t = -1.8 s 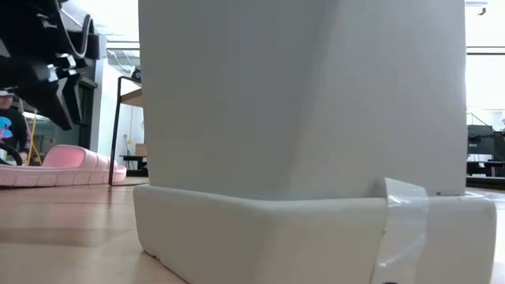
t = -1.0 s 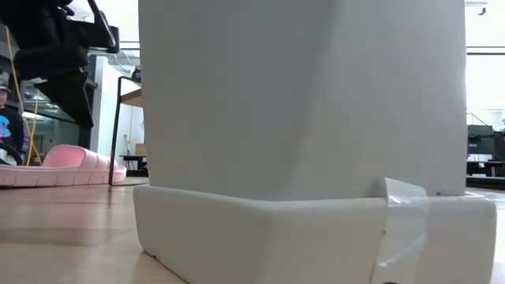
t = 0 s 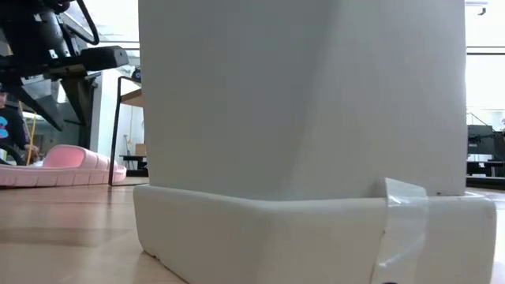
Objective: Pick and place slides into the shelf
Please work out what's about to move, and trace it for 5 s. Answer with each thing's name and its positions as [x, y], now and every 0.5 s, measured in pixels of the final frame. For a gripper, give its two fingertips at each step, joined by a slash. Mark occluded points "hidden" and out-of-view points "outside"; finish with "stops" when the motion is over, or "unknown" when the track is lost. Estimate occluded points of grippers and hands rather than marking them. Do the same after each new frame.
black robot gripper: [62, 131]/[85, 126] [62, 128]/[85, 123] [66, 124]/[89, 118] [79, 115]/[99, 109] [88, 109]/[107, 103] [84, 115]/[103, 111] [80, 121]/[100, 118] [75, 128]/[95, 126] [65, 137]/[87, 137] [62, 143]/[84, 145] [57, 145]/[80, 148]

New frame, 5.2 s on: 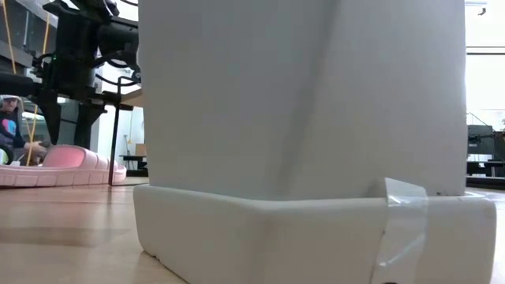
pink slide sandal: [60, 169] [60, 169] [61, 169] [65, 169] [70, 168] [75, 161] [80, 151] [89, 142] [101, 132] [112, 122] [124, 93]
black robot gripper: [54, 145]/[78, 148] [58, 150]/[81, 152] [66, 158]/[86, 156] [73, 155]/[90, 154] [85, 150]/[93, 150] [93, 142]/[97, 142] [99, 133]/[103, 132] [107, 123]/[111, 122] [116, 113]/[120, 112] [125, 104]/[129, 102] [135, 75]/[138, 74]

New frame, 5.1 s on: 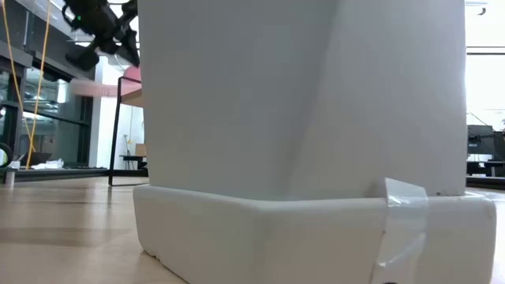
pink slide sandal: [127, 84] [140, 43] [161, 29] [174, 21] hidden hidden hidden hidden hidden hidden hidden
black robot gripper: [137, 67]/[140, 65] [151, 27]/[155, 25] outside outside outside outside outside outside outside outside outside

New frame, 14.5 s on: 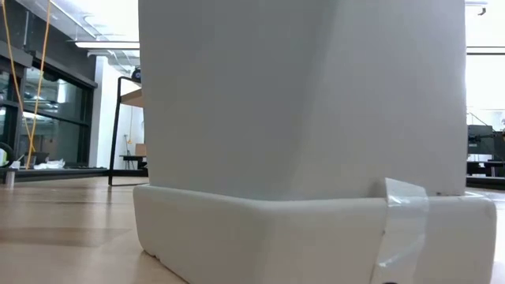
pink slide sandal: hidden hidden hidden hidden hidden hidden [184, 63] [182, 64] [183, 65] [174, 67] [177, 72]

